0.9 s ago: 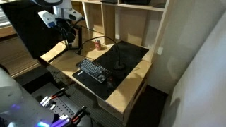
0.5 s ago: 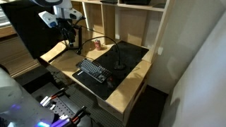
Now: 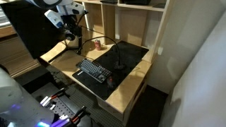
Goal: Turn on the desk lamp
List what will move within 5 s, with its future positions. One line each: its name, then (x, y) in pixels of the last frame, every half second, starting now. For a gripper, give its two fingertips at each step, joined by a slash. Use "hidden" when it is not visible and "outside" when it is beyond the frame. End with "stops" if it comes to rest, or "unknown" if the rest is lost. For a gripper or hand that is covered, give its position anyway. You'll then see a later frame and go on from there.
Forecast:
gripper: (81, 39)/(74, 33) (83, 37)/(77, 31) (89, 21)/(83, 15) (90, 25)/(86, 19) (93, 23)/(93, 18) (95, 31)/(97, 26) (97, 35)/(100, 30) (98, 41)/(103, 38) (97, 42)/(103, 39) (102, 43)/(109, 42) (102, 44)/(109, 42)

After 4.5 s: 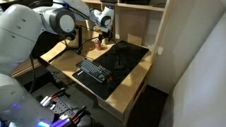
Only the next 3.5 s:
gripper: (101, 43)/(109, 42) (102, 44)/(109, 42) (107, 46)/(114, 44) (109, 48)/(117, 47) (109, 49)/(117, 48) (110, 51)/(118, 49) (111, 50)/(117, 49) (113, 51)/(116, 50)

